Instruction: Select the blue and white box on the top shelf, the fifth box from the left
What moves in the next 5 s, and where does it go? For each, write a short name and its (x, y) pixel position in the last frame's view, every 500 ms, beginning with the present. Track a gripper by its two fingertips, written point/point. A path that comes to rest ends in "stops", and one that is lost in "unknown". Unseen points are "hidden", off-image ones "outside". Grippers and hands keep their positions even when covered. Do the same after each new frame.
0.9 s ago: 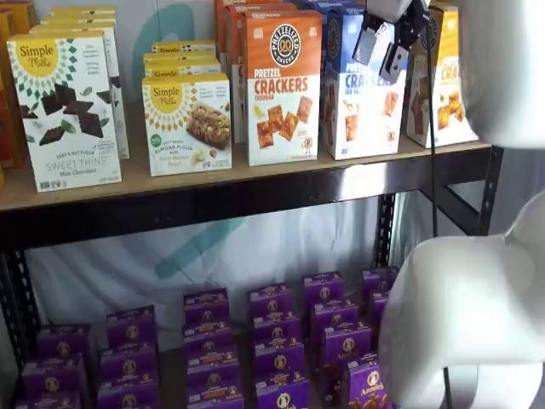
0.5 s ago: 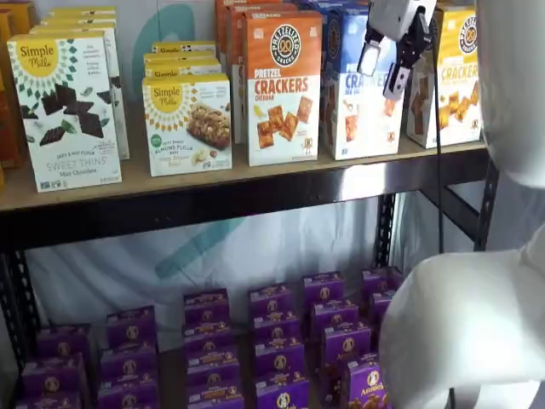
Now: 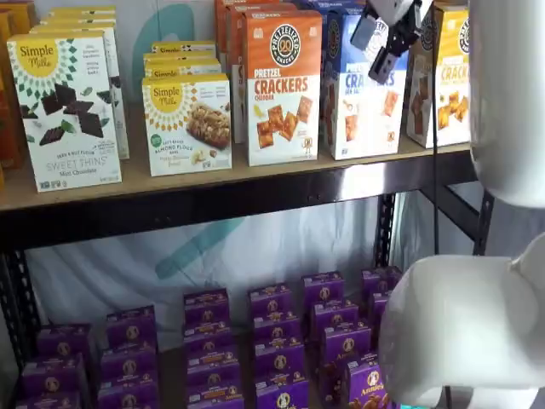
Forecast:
robot gripper: (358, 46)/(377, 79) (359, 13)/(372, 48) (359, 6)/(369, 38) (359, 5)/(369, 34) (361, 10)/(370, 37) (362, 14)/(372, 41) (364, 23)/(373, 47) (365, 31)/(371, 49) (364, 29)/(370, 47) (366, 28)/(372, 46) (375, 29)/(381, 48)

